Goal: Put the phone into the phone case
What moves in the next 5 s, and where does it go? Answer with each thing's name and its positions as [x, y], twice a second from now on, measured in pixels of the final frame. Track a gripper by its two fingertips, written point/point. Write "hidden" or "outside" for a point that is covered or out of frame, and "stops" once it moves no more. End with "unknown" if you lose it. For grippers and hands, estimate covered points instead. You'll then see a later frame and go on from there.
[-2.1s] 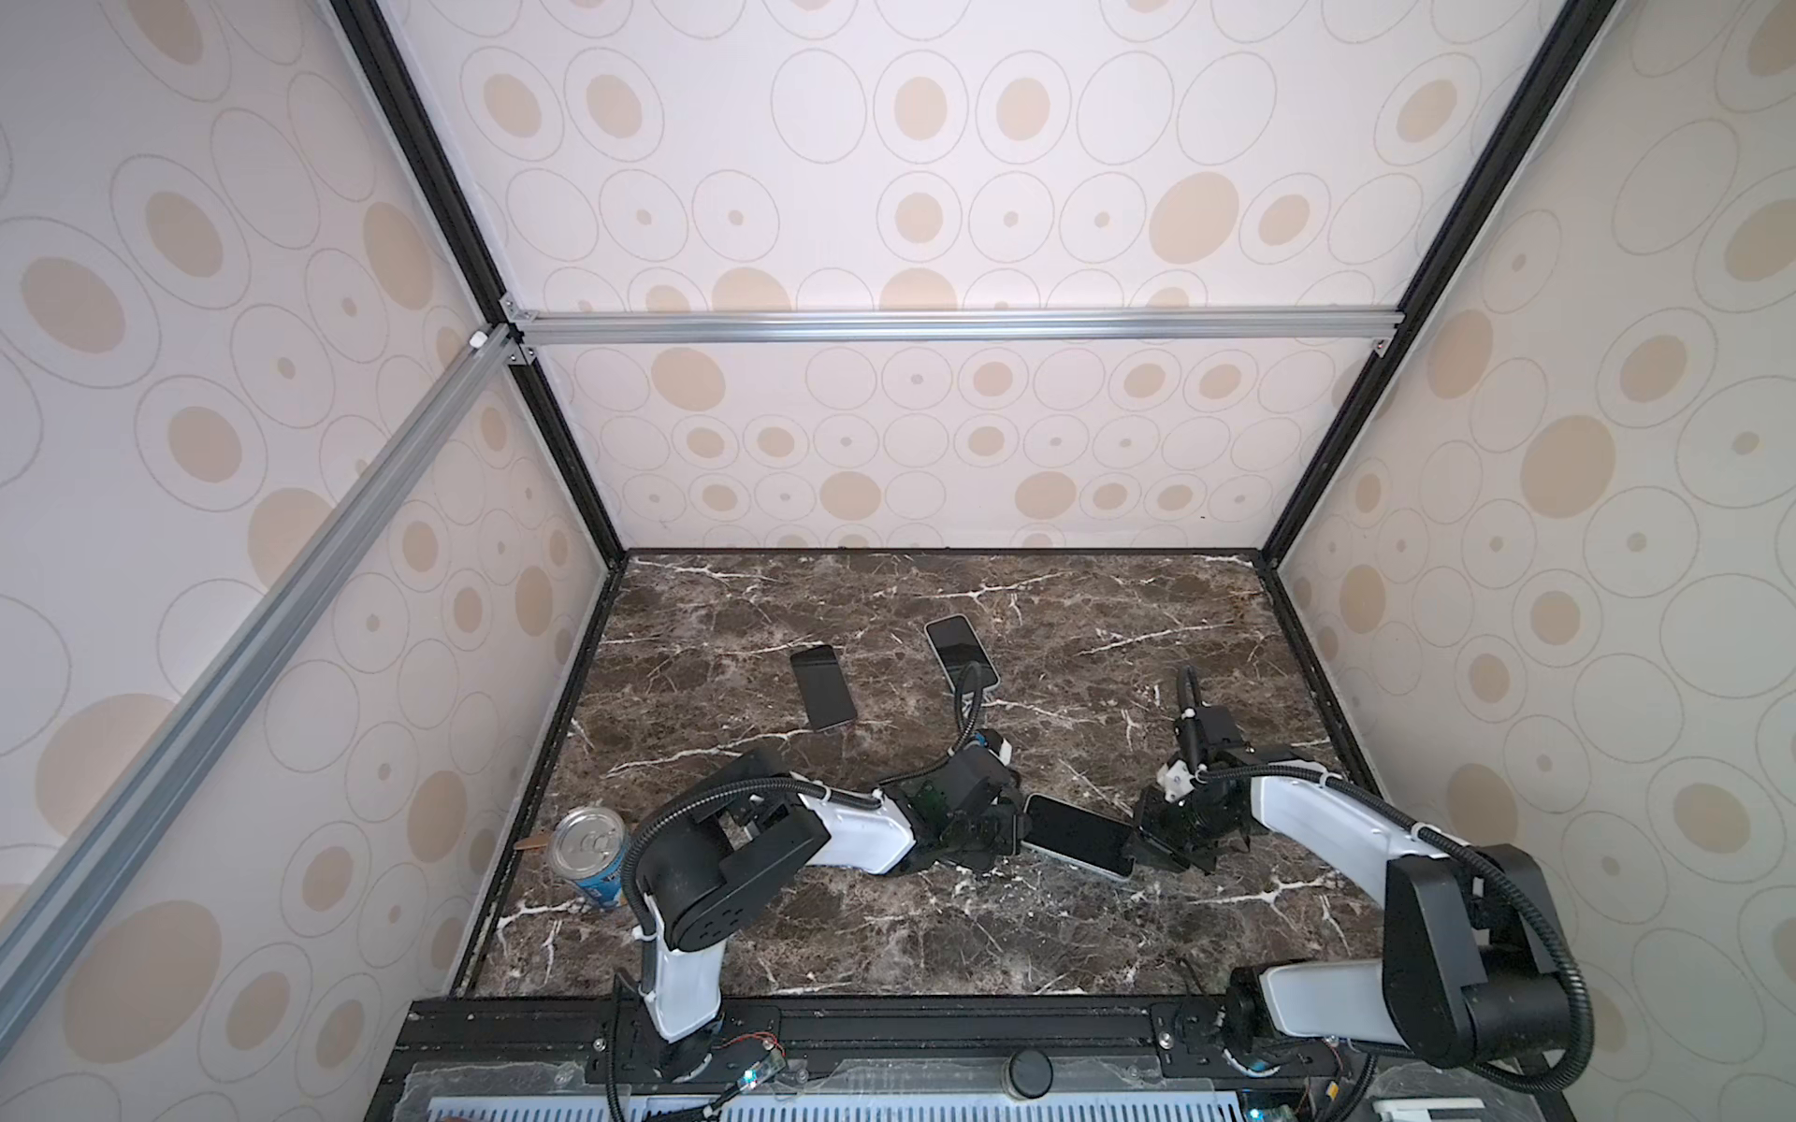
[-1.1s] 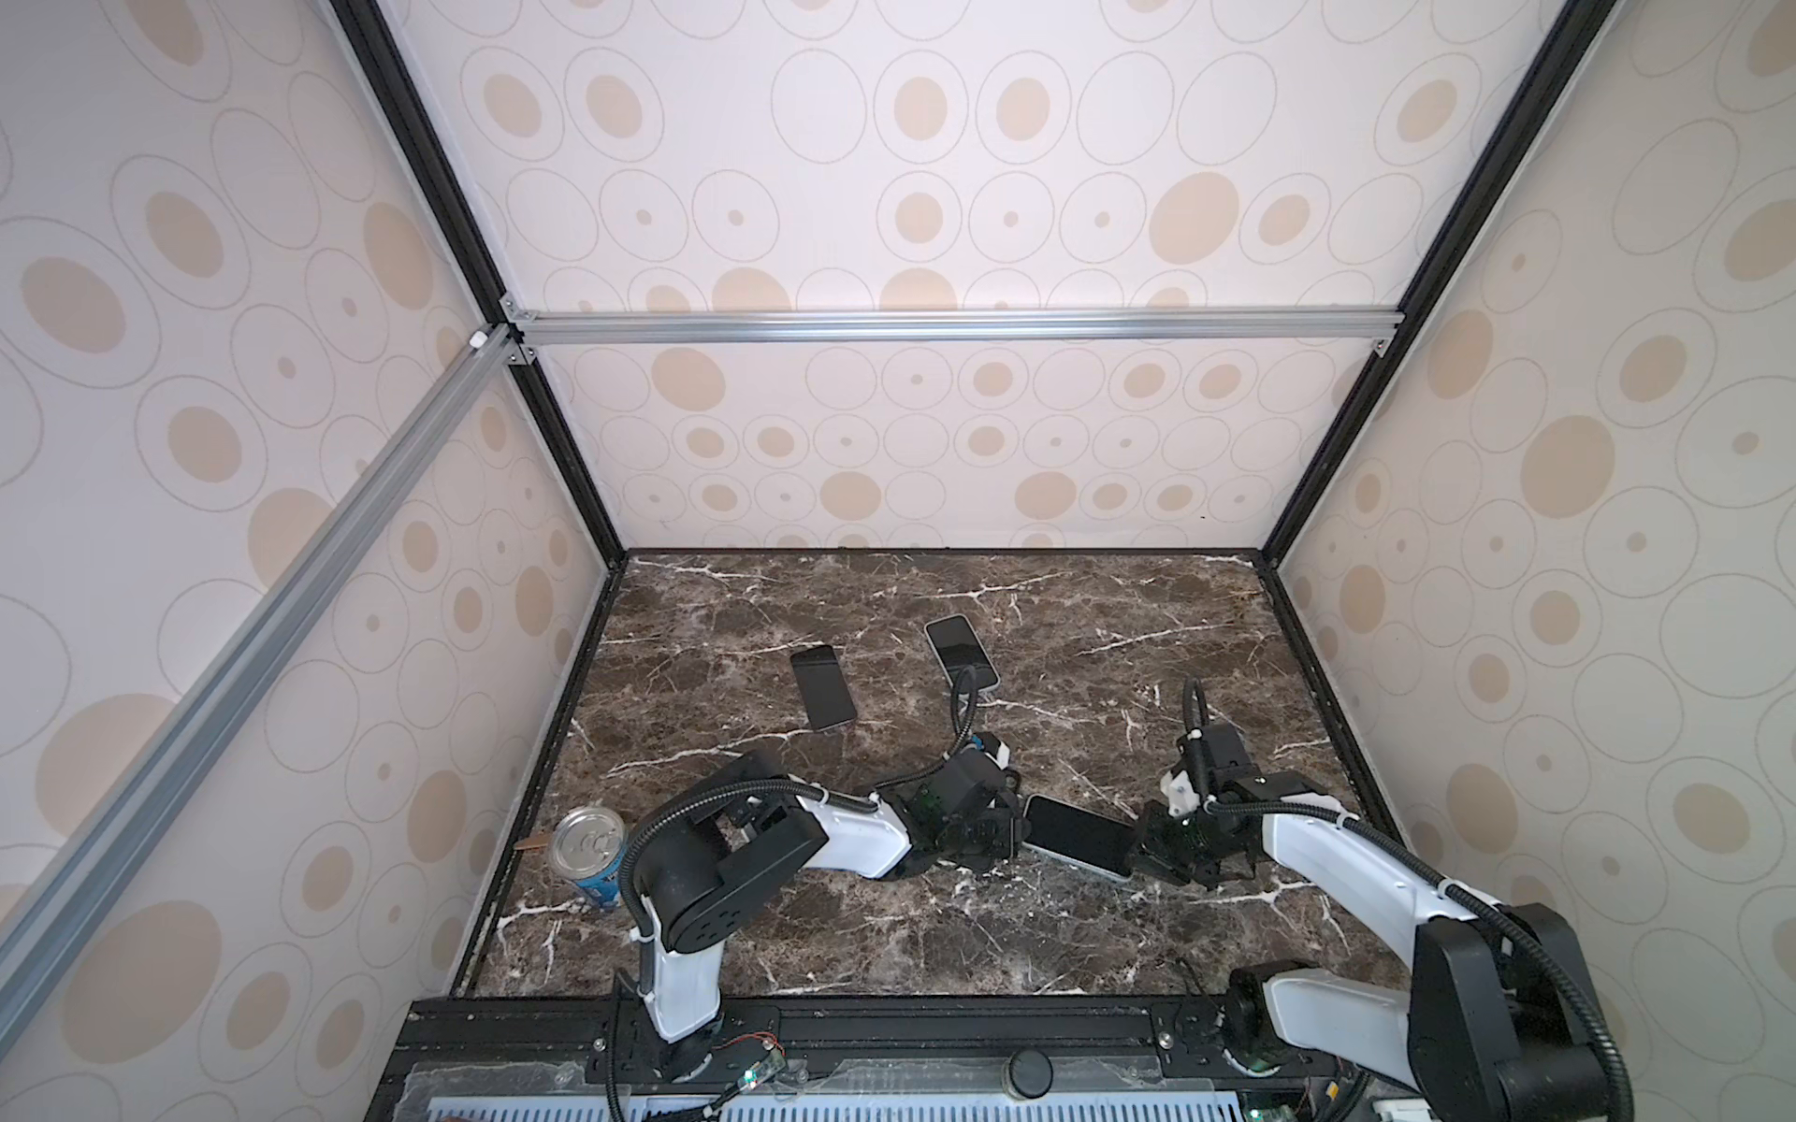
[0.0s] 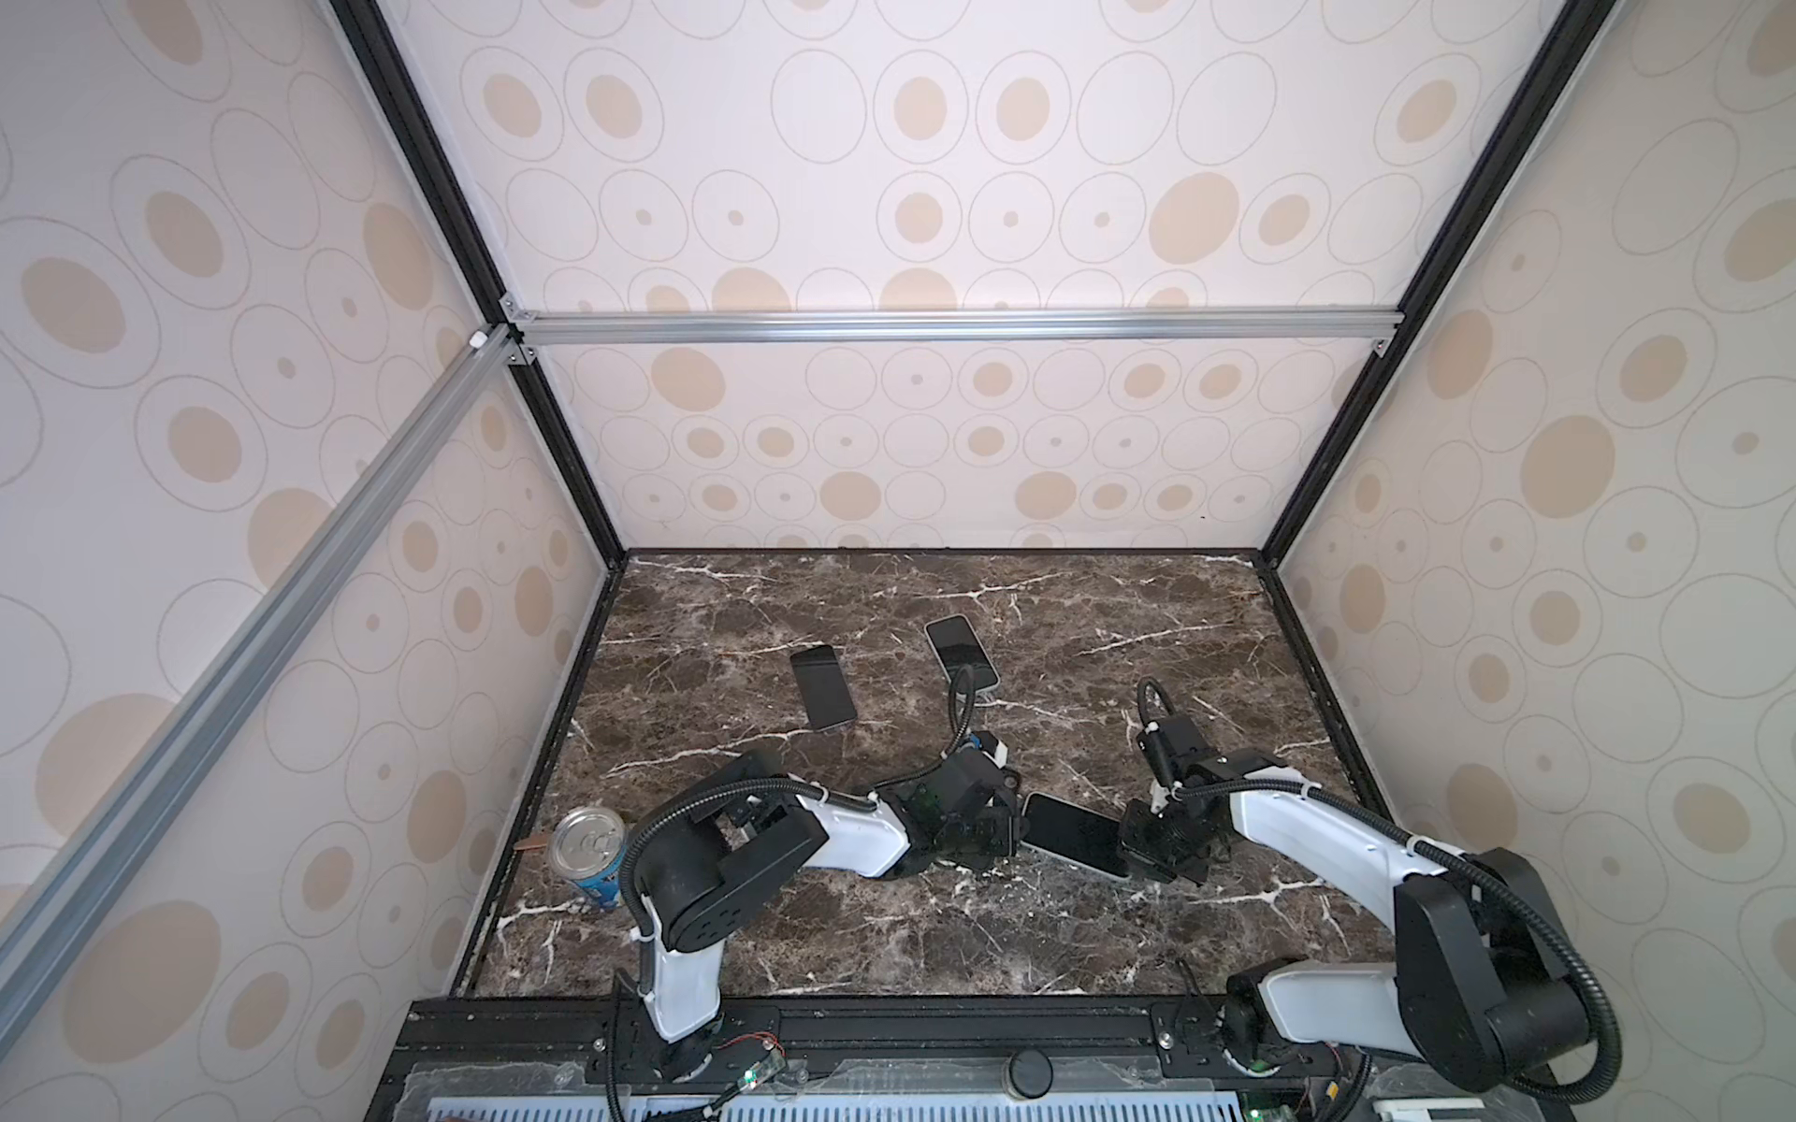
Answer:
robot's left gripper: [1024, 831]/[1031, 831] [1029, 825]/[1038, 825] [1040, 785]/[1054, 786] [1039, 796]/[1053, 798] [1041, 797]/[1052, 799] [1042, 797]/[1053, 799] [1065, 729]/[1077, 732] [954, 652]/[1004, 683] [891, 690]/[947, 755] [909, 740]/[946, 818] [907, 748]/[941, 827]
robot's right gripper: [1126, 874]/[1129, 876] [1128, 864]/[1135, 867] [1162, 813]/[1179, 822] [1147, 836]/[1158, 842] [1145, 840]/[1153, 845] [1144, 839]/[1153, 844] [1145, 772]/[1166, 780] [1107, 730]/[1159, 701] [1096, 792]/[1128, 722] [1103, 853]/[1123, 785] [1094, 851]/[1118, 790]

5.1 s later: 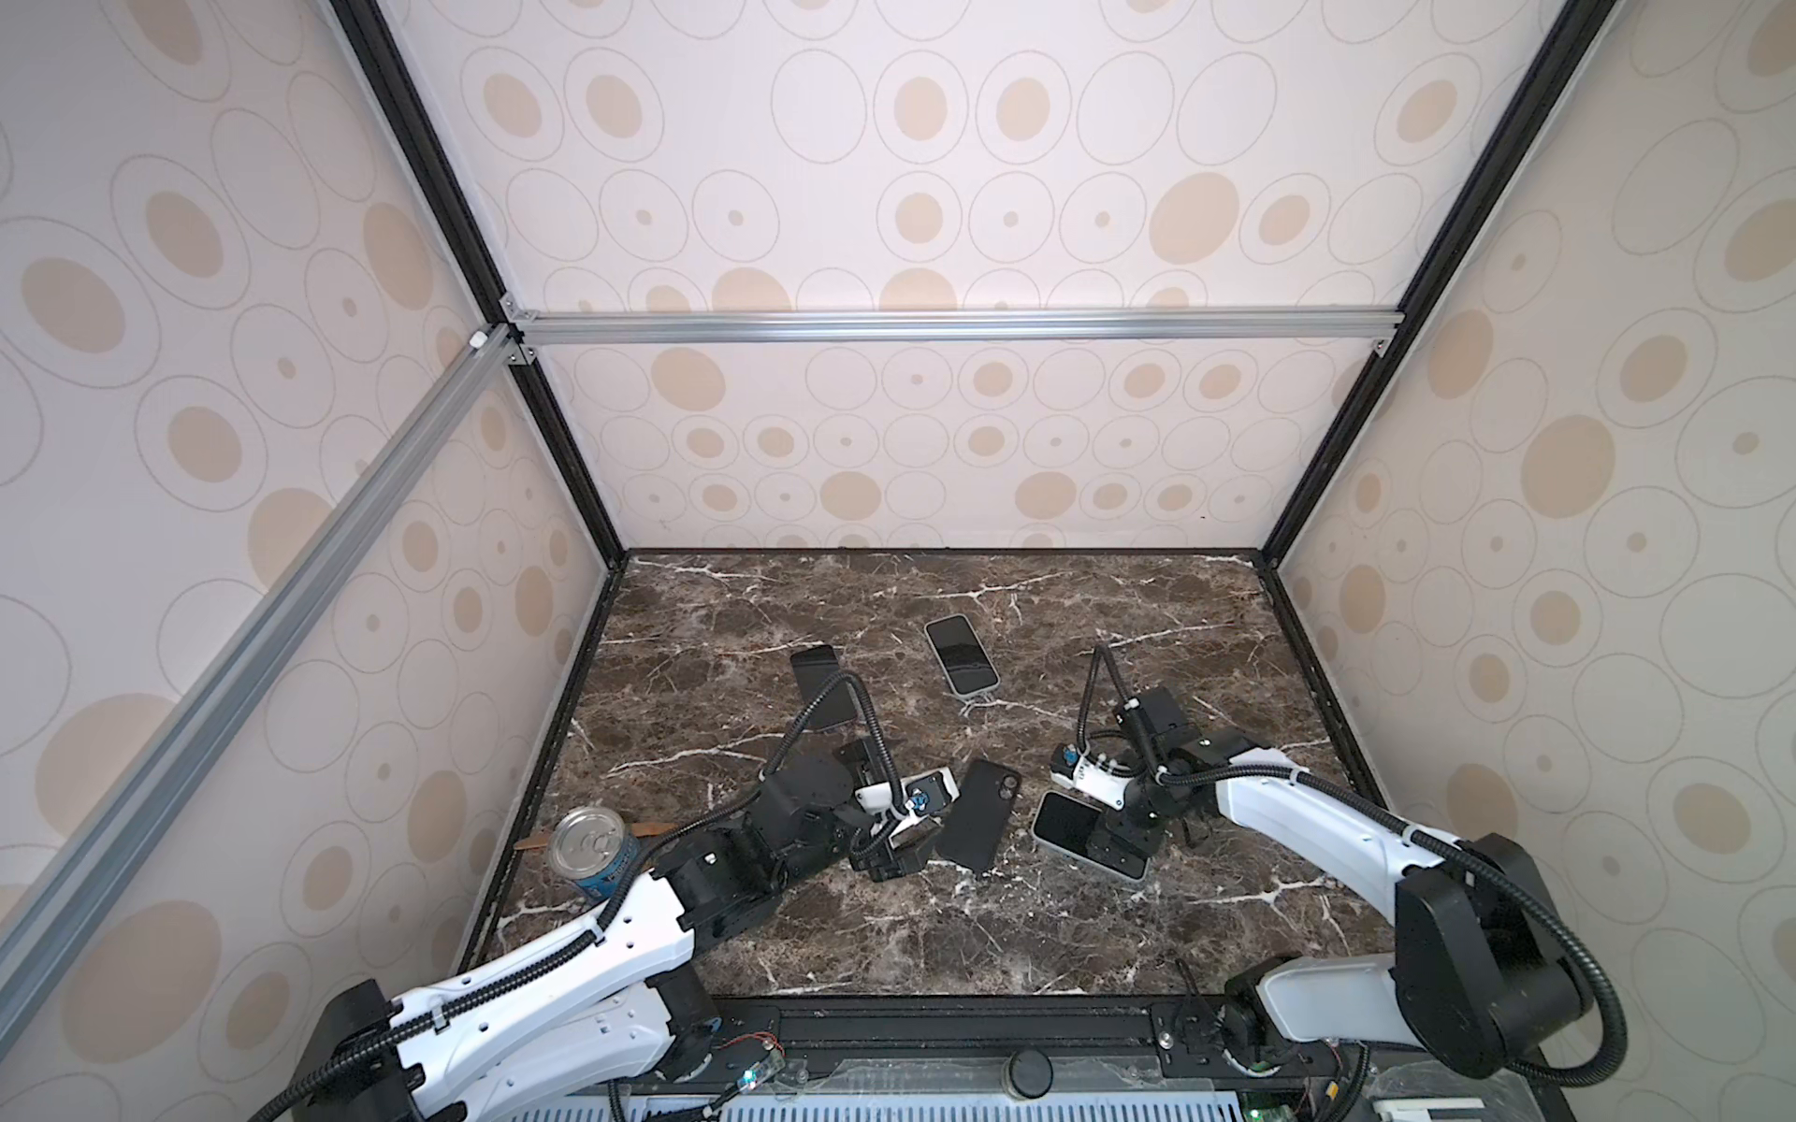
phone with light blue rim: [1092, 836] [1092, 835] [1098, 822] [1122, 770] [1136, 694] [1128, 670] [1128, 670] [1128, 670] [1128, 670] hidden hidden
robot's left gripper: [907, 748]/[941, 827] [907, 750]/[939, 829] [906, 750]/[938, 829] [900, 743]/[935, 820] [890, 732]/[929, 805] [887, 730]/[929, 802] [872, 714]/[922, 781] [830, 675]/[896, 722] [804, 634]/[875, 652] [798, 649]/[856, 642] [794, 677]/[846, 664]
robot's right gripper: [1094, 854]/[1118, 794] [1093, 866]/[1117, 809] [1089, 853]/[1113, 807] [1107, 781]/[1145, 759] [1111, 686]/[1155, 677] [1107, 672]/[1158, 667] [1112, 655]/[1163, 652] [1058, 624]/[1113, 612] [1063, 676]/[1115, 667] [1022, 741]/[1067, 730] [1024, 754]/[1067, 743]

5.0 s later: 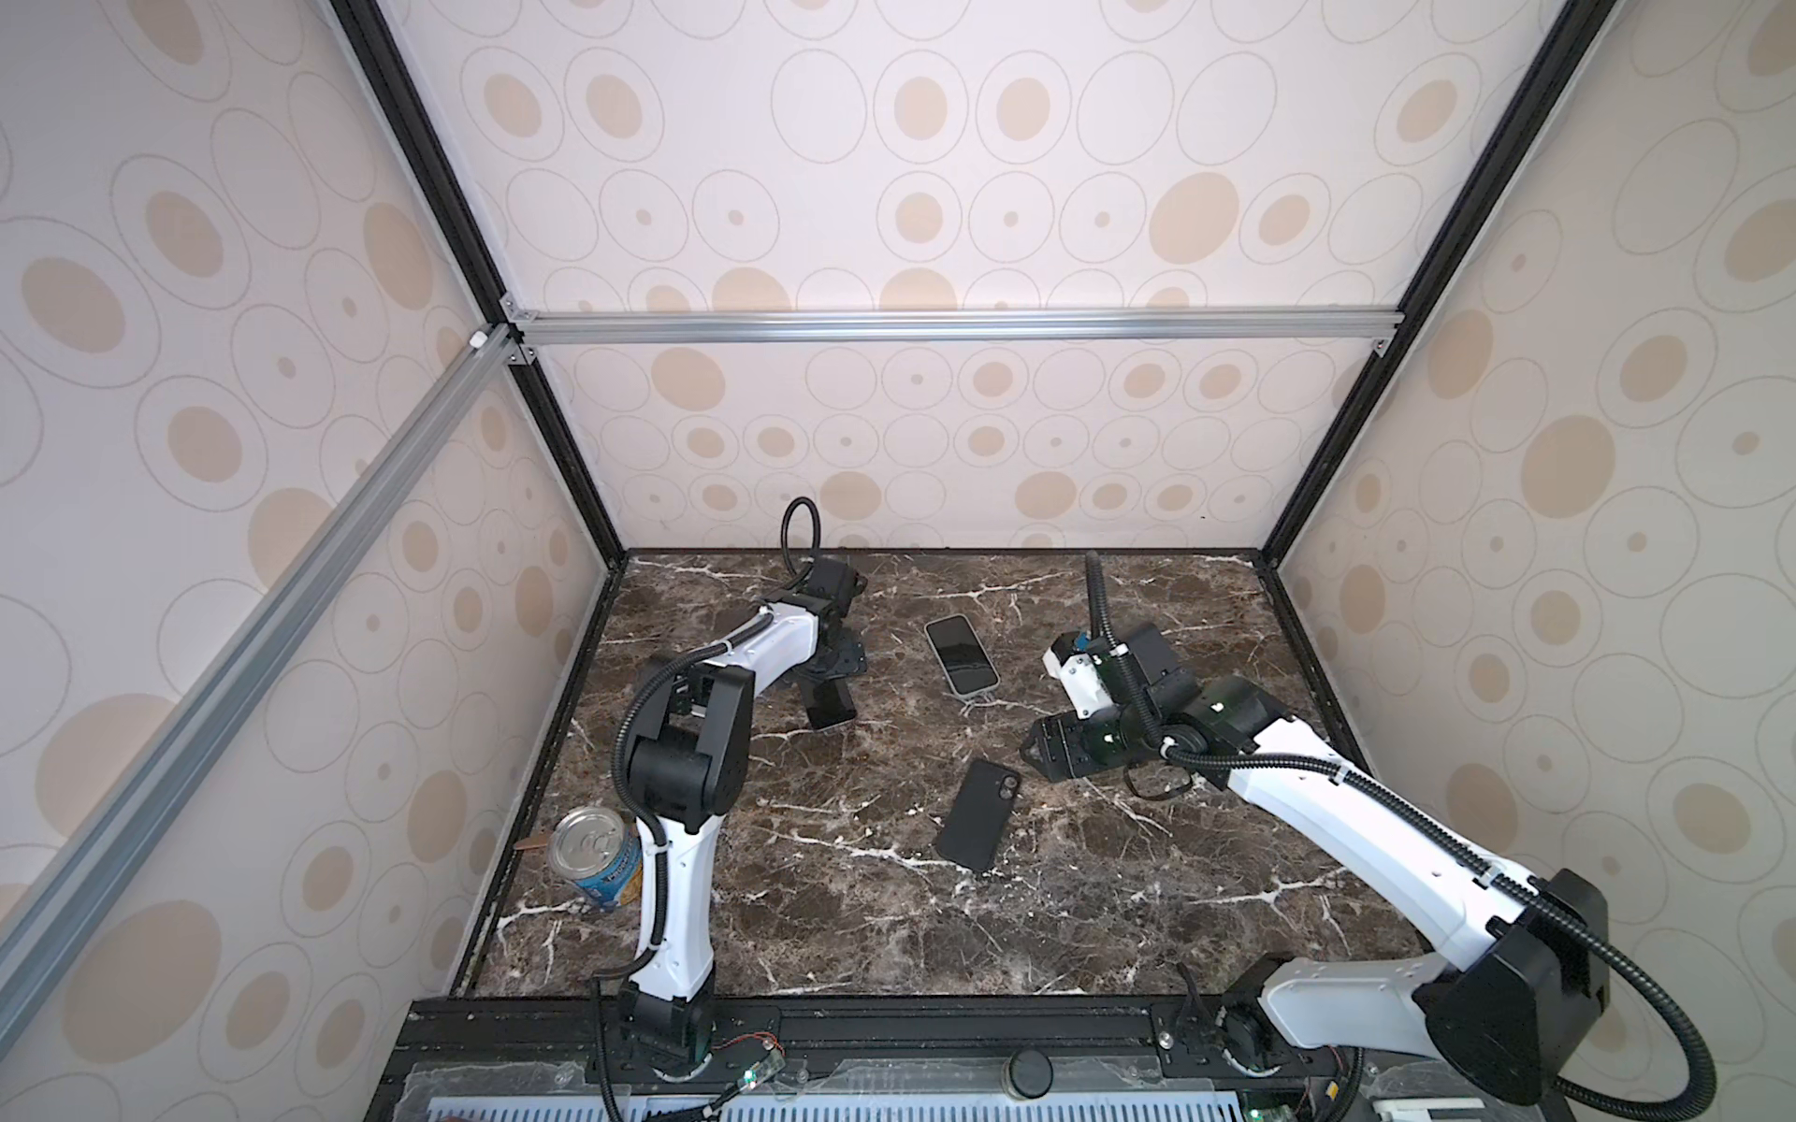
black phone with pink edge: [822, 684] [822, 684] [822, 685] [819, 692] [817, 717] [820, 735] stops
robot's left gripper: [795, 675]/[847, 662] [795, 677]/[840, 664] [794, 677]/[839, 664] [798, 676]/[839, 664] [793, 707]/[832, 689] [797, 724]/[835, 701] [802, 723]/[839, 699] [802, 727]/[839, 702] [803, 728]/[839, 702] [806, 726]/[847, 695] [759, 668]/[806, 636]
robot's right gripper: [1024, 753]/[1067, 742] [1026, 763]/[1068, 751] [1026, 764]/[1069, 753] [1029, 767]/[1071, 756] [1005, 751]/[1046, 739] [947, 731]/[983, 721] [886, 737]/[919, 726] [878, 739]/[916, 727] [854, 730]/[905, 702] [844, 711]/[902, 676] [827, 706]/[888, 676]

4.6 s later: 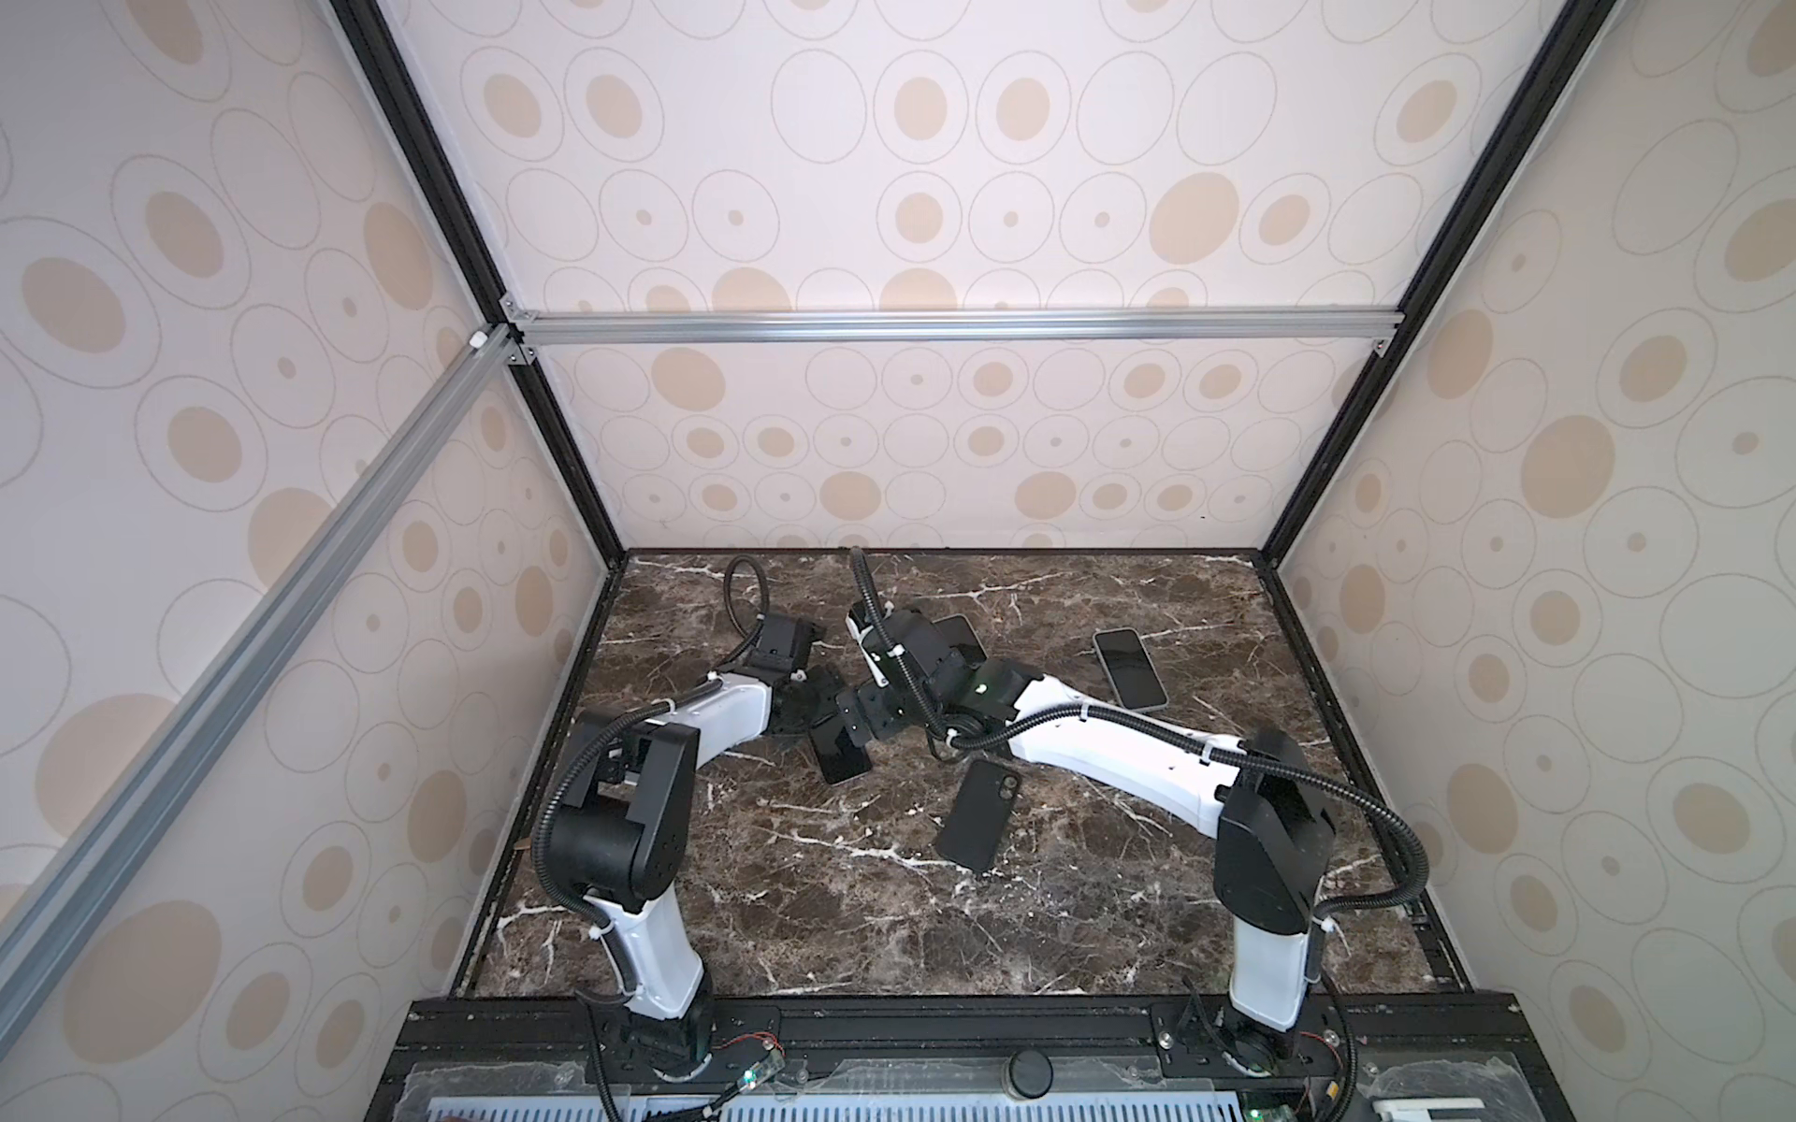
black phone with pink edge: [834, 741] [834, 741] [834, 741] [835, 742] [844, 752] [874, 784] [874, 777] [870, 757] [866, 743] stops
robot's left gripper: [805, 722]/[845, 691] [733, 658]/[784, 627] [673, 691]/[737, 669] [666, 713]/[733, 696] [665, 714]/[733, 698] [693, 713]/[757, 701] [747, 707]/[804, 699] [791, 708]/[839, 698] [821, 697]/[858, 686] [837, 704]/[858, 696] [845, 711]/[848, 710]
robot's right gripper: [840, 702]/[901, 667] [824, 718]/[884, 688] [807, 741]/[863, 711] [806, 754]/[858, 726] [816, 756]/[854, 733] [857, 800]/[891, 770] [859, 799]/[888, 765] [858, 779]/[885, 741] [862, 769]/[885, 726] stops

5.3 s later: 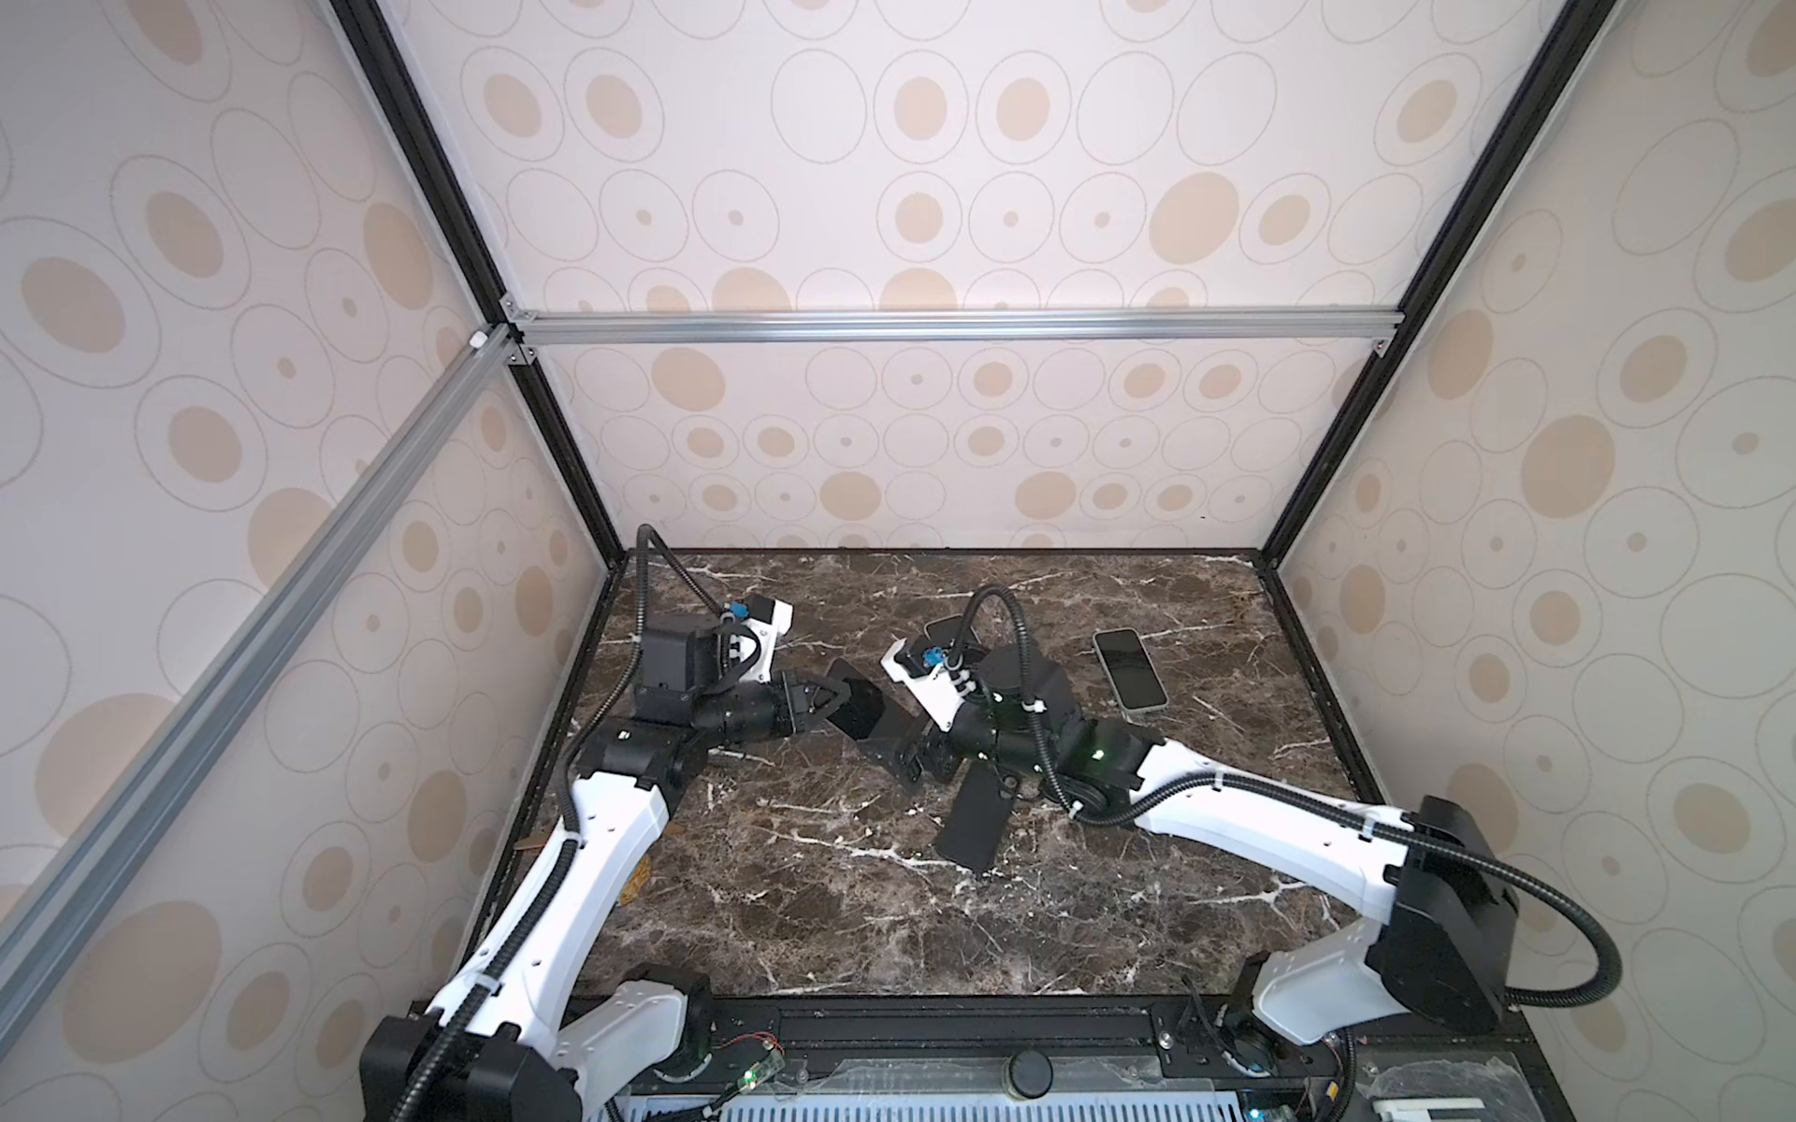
black phone with pink edge: [873, 715] [881, 659] [884, 645] [882, 640] [909, 642] [1024, 652] [1125, 687] [1212, 704] [1212, 702] [1196, 703] [1179, 695]
robot's left gripper: [842, 691]/[845, 690] [842, 642]/[844, 642] [838, 630]/[839, 631] [830, 627]/[830, 629] [821, 612]/[828, 624] [790, 587]/[821, 600] [911, 638]/[935, 666] [981, 735]/[987, 760] [1014, 744]/[1018, 767] [1005, 757]/[1008, 768] [959, 740]/[964, 745]
robot's right gripper: [862, 743]/[903, 680] [927, 675]/[954, 641] [929, 663]/[931, 649] [921, 654]/[919, 645] [921, 654]/[920, 651] [1046, 661]/[1047, 658] [1137, 703]/[1140, 702] [1226, 719]/[1230, 717] [1227, 719]/[1232, 717] [1209, 715]/[1214, 714] [1194, 706]/[1199, 705]

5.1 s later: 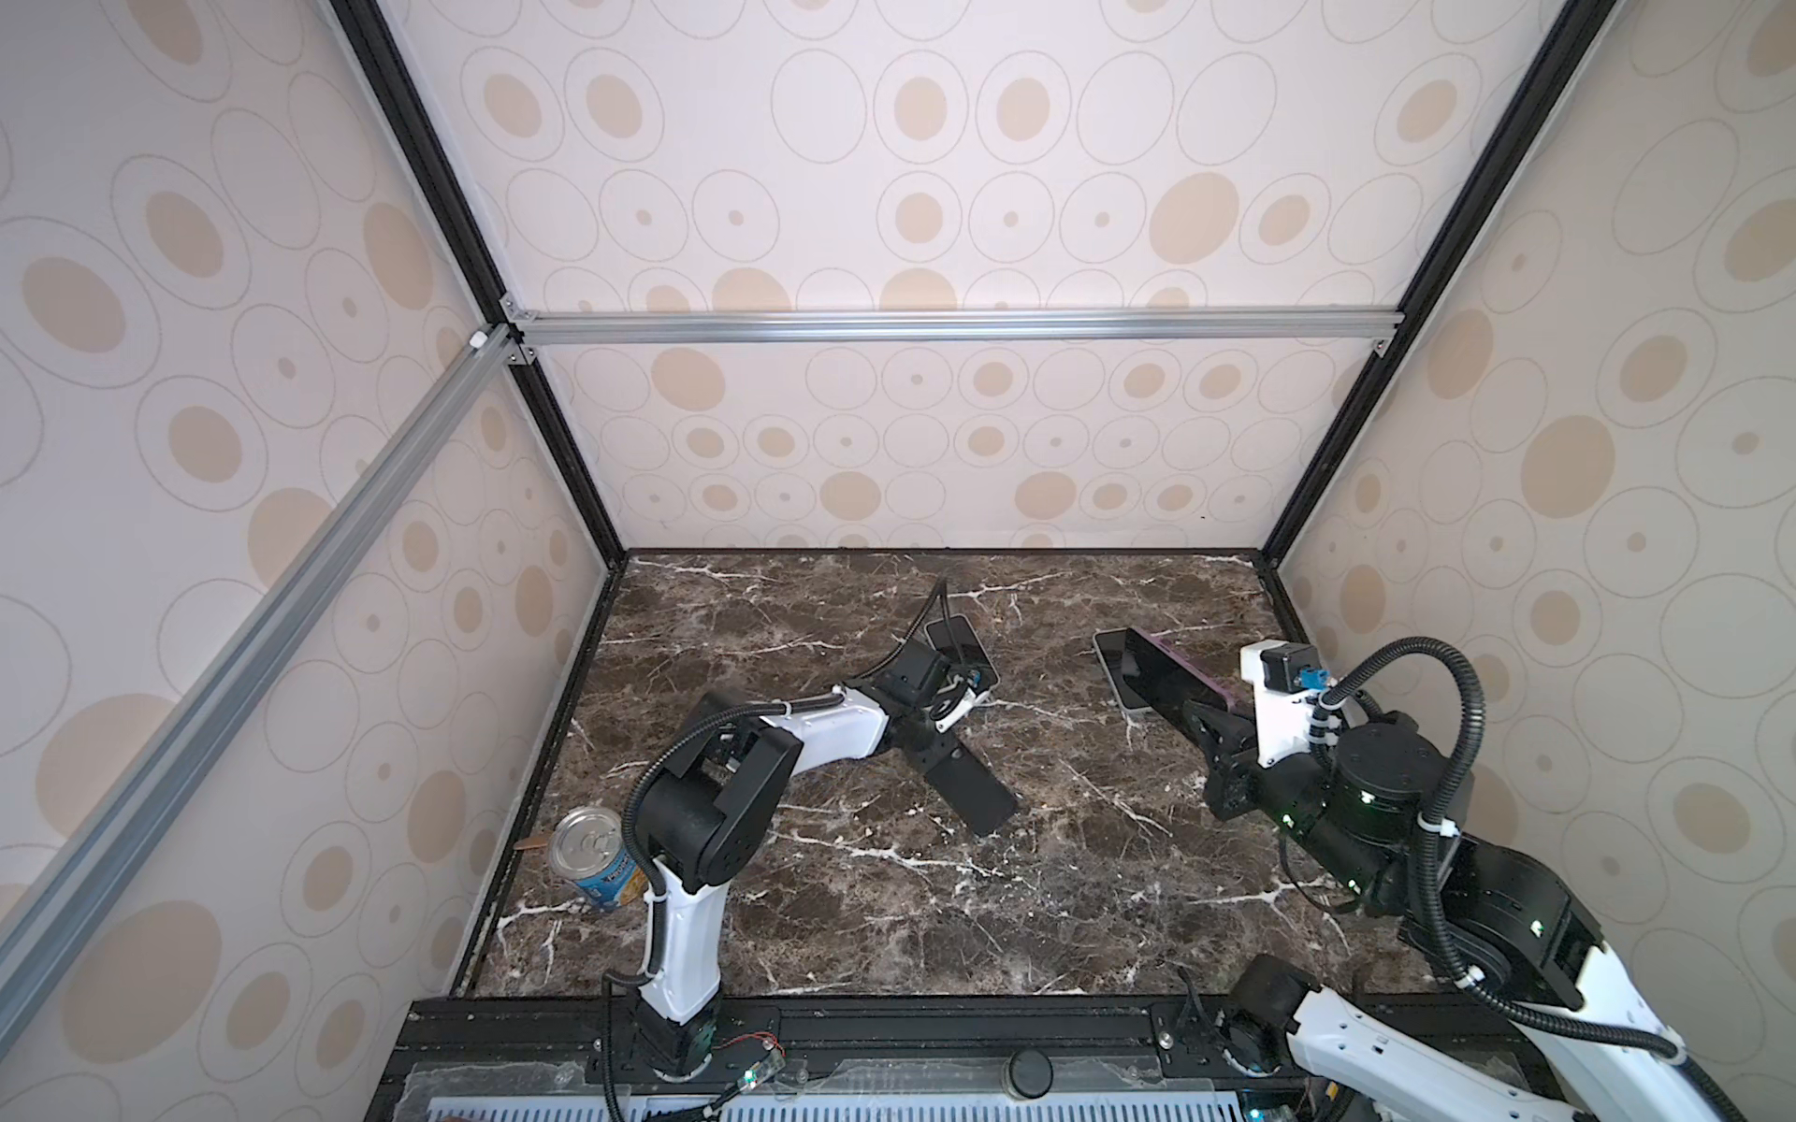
black phone with pink edge: [1176, 693] [1125, 689] [1048, 717] [997, 750] [960, 769] stops
robot's left gripper: [941, 735]/[945, 740] [888, 757]/[905, 764] [893, 784]/[911, 787] [872, 750]/[891, 750] [880, 763]/[898, 762] [887, 772]/[902, 770] [891, 778]/[902, 776] stops
robot's right gripper: [1189, 703]/[1193, 701] [1137, 699]/[1141, 697] [1048, 718]/[1052, 717] [994, 750]/[998, 750] [966, 767]/[968, 768] stops

